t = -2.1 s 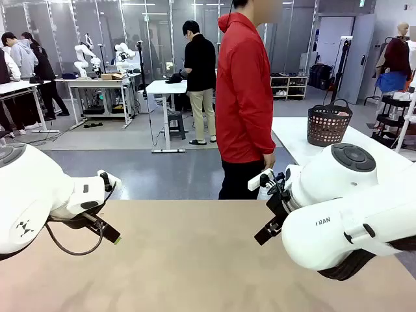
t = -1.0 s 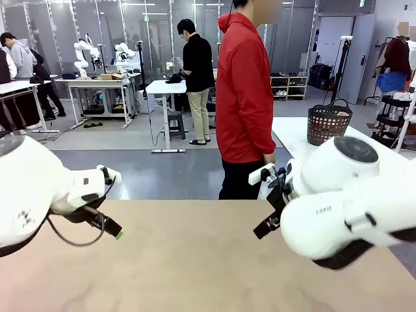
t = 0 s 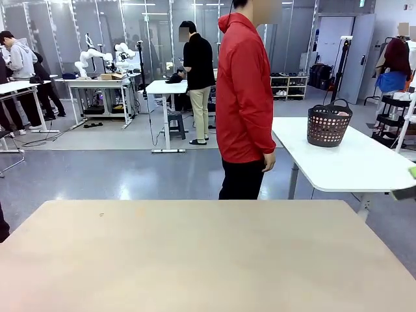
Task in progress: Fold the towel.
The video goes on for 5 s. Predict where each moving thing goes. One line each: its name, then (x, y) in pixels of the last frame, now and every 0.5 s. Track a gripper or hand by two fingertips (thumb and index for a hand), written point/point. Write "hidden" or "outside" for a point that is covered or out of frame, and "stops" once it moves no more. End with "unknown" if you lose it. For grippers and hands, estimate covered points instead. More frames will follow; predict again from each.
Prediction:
black perforated basket: (329, 125) (329, 125) (329, 125) (330, 125) (314, 125) (293, 136) (279, 148) (283, 168) (315, 196) stops
pink towel: (329, 127) (329, 127) (329, 127) (330, 127) (315, 127) (295, 138) (280, 152) (284, 172) (313, 198) (314, 201) (313, 208)
hand on the left: (273, 166)/(263, 172) (272, 165)/(263, 171) (300, 130)/(297, 137) (324, 103)/(332, 119) (304, 120)/(307, 131) (273, 129)/(279, 141) (249, 131)/(255, 146) (253, 140)/(254, 155) (281, 155)/(278, 174) (321, 170)/(319, 181) (320, 197)/(315, 205)
hand on the right: outside outside outside outside (262, 146)/(264, 150) (272, 124)/(278, 125) (278, 130)/(284, 128) (290, 147)/(297, 146) (322, 171)/(332, 169) (326, 174)/(333, 170) (326, 174)/(333, 170)
robot's right gripper: (393, 196)/(409, 174) (401, 207)/outside (407, 207)/outside stops

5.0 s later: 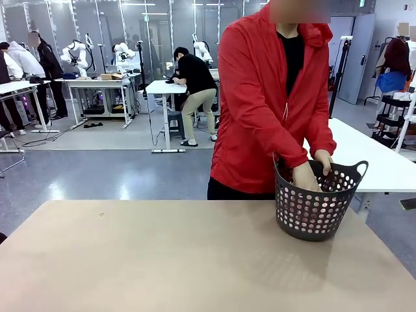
pink towel: (313, 208) (315, 187) (247, 133) (195, 133) (193, 208) (194, 223) (195, 222) (196, 216) (196, 206) (194, 198) (194, 202)
hand on the left: (320, 197)/(315, 205) (324, 170)/(310, 180) (233, 97)/(220, 104) (181, 87)/(169, 92) (207, 173)/(197, 179) (225, 187)/(223, 200) (212, 196)/(205, 208) (206, 161)/(199, 167) (194, 130)/(190, 136) (175, 126)/(171, 133) (166, 157)/(159, 165)
hand on the right: (326, 174)/(333, 170) (326, 174)/(334, 170) (331, 173)/(335, 170) (335, 171)/(334, 169) (337, 167)/(332, 169) (320, 162)/(312, 168) (265, 174)/(261, 180) (230, 164)/(228, 171) (209, 164)/(209, 172) (227, 183)/(228, 190) (242, 173)/(242, 179)

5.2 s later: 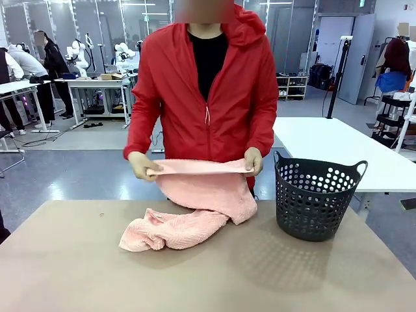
pink towel: (194, 203) (192, 197) (191, 190) (192, 187) stops
hand on the left: (162, 169)/(155, 178) (145, 160)/(142, 167) (128, 150)/(130, 156) (119, 145)/(124, 150) (121, 145)/(126, 149) (121, 144)/(126, 148) (119, 144)/(125, 148) (117, 144)/(124, 149) stops
hand on the right: (248, 169)/(247, 175) (255, 160)/(252, 165) (262, 151)/(258, 156) (268, 146)/(264, 150) (272, 145)/(269, 150) (273, 144)/(271, 149) (275, 145)/(274, 150) stops
robot's left gripper: outside outside outside outside outside outside (36, 155)/(38, 122) (37, 159)/(41, 126) (56, 150)/(64, 114) (95, 134)/(104, 102) (124, 138)/(132, 112)
robot's right gripper: (406, 208)/outside (406, 208)/outside (406, 208)/outside (406, 208)/outside outside (379, 155)/(390, 162) (331, 145)/(338, 166) (325, 143)/(331, 165) (309, 126)/(317, 151) (280, 103)/(287, 128) (255, 113)/(258, 136)

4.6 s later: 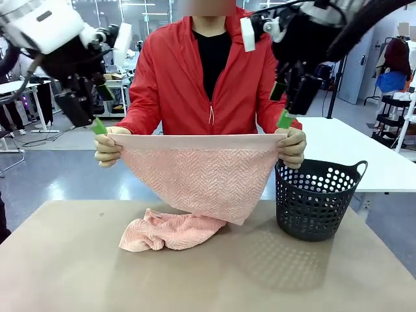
pink towel: (194, 186) (194, 185) (194, 185) (194, 184) (194, 184) (194, 184) (194, 184) (194, 182) (196, 178) (198, 174) (197, 173)
hand on the left: (115, 144)/(122, 149) (114, 142)/(121, 148) (114, 142)/(121, 147) (115, 141)/(121, 147) (115, 141)/(122, 146) (115, 142)/(122, 147) (128, 165)/(131, 173) (159, 186)/(155, 198) (186, 156)/(180, 166) (212, 126)/(205, 133) (216, 122)/(210, 128)
hand on the right: (278, 144)/(278, 150) (276, 142)/(276, 148) (276, 141)/(277, 148) (276, 140)/(277, 147) (276, 139)/(278, 146) (276, 139)/(277, 146) (276, 140)/(276, 146) outside outside (229, 122)/(235, 128) (228, 119)/(234, 125)
robot's left gripper: (102, 132)/(111, 101) (126, 145)/(135, 119) (131, 162)/(139, 140) (133, 163)/(138, 147) (136, 158)/(137, 153) stops
robot's right gripper: (274, 102)/(280, 127) (253, 117)/(255, 140) (250, 134)/(252, 155) (249, 159)/(249, 162) (249, 157)/(249, 159) stops

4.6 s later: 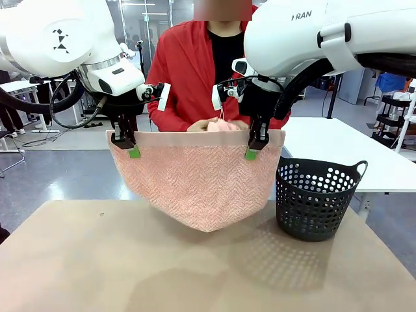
pink towel: (198, 174) (197, 173) (195, 173) (193, 173) (189, 180) (190, 172) (197, 180) (196, 179) (194, 164) (200, 168) (195, 181)
hand on the left: (218, 120)/(211, 127) (216, 122)/(209, 129) (213, 125)/(208, 131) (211, 127)/(207, 133) (176, 133)/(170, 141) (181, 133)/(176, 140) (193, 109)/(193, 116) (205, 104)/(200, 110) (149, 82)/(145, 89) (135, 103)/(131, 111) (113, 126)/(110, 136)
hand on the right: (229, 122)/(235, 128) (227, 118)/(234, 124) (226, 115)/(233, 121) (224, 112)/(231, 117) (239, 106)/(246, 113) (220, 99)/(224, 107) (200, 106)/(209, 114) outside (266, 102)/(270, 112) (270, 109)/(276, 122) (273, 128)/(288, 147)

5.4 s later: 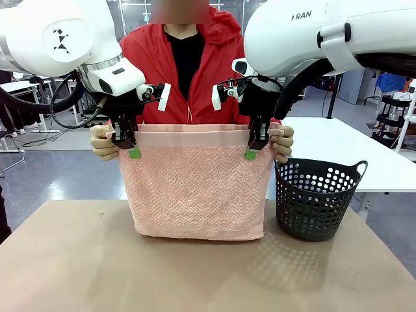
hand on the left: (114, 135)/(117, 144) (114, 135)/(118, 143) (117, 133)/(120, 141) (117, 129)/(121, 135) (115, 125)/(119, 132) (113, 122)/(117, 129) (109, 121)/(114, 129) (107, 123)/(113, 130) (115, 147)/(119, 155) (125, 177)/(126, 185) (135, 207)/(133, 215)
hand on the right: (273, 131)/(270, 139) (272, 130)/(270, 139) (271, 130)/(269, 137) (273, 126)/(269, 132) (275, 123)/(271, 129) (276, 121)/(273, 127) (276, 120)/(272, 126) (275, 121)/(272, 127) (271, 146)/(269, 154) (267, 178)/(267, 187) (263, 210)/(264, 220)
robot's left gripper: (137, 156)/(137, 155) (137, 157)/(137, 155) (131, 158)/(138, 137) (127, 129)/(133, 102) (126, 124)/(132, 95) (133, 129)/(141, 102) (139, 140)/(142, 130) (141, 142)/(141, 141) (140, 142)/(140, 141) (140, 146)/(140, 145) (141, 145)/(141, 144)
robot's right gripper: (249, 158)/(249, 158) (249, 158)/(249, 158) (249, 144)/(250, 161) (254, 113)/(254, 134) (258, 97)/(257, 124) (252, 102)/(251, 128) (252, 128)/(252, 140) (252, 137)/(252, 139) stops

